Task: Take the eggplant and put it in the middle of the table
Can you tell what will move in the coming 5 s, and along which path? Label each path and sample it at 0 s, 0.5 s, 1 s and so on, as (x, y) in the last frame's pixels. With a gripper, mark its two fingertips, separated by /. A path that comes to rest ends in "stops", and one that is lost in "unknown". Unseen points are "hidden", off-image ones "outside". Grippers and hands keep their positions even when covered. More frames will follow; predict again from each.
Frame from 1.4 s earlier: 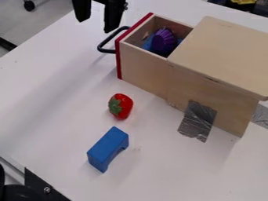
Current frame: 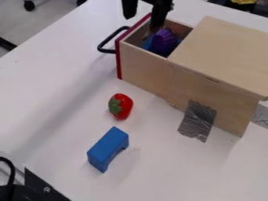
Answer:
black robot gripper: (130, 17)/(155, 27) (138, 20)/(164, 29) (145, 22)/(172, 31) (152, 32)/(179, 40) (155, 34)/(181, 42) (147, 30)/(174, 38) (146, 30)/(172, 37) (145, 32)/(172, 40) (145, 37)/(172, 45) (145, 42)/(171, 50) (143, 45)/(168, 52)

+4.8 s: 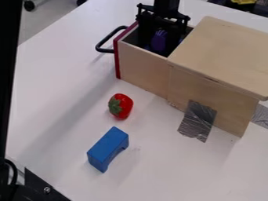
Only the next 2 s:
purple ribbed toy: (162, 42) (151, 40) (117, 34) (83, 29) (54, 62)
black robot gripper: (145, 45)/(170, 52) (135, 43)/(159, 51) (100, 36)/(125, 47) (65, 29)/(90, 42) (38, 61)/(61, 75)

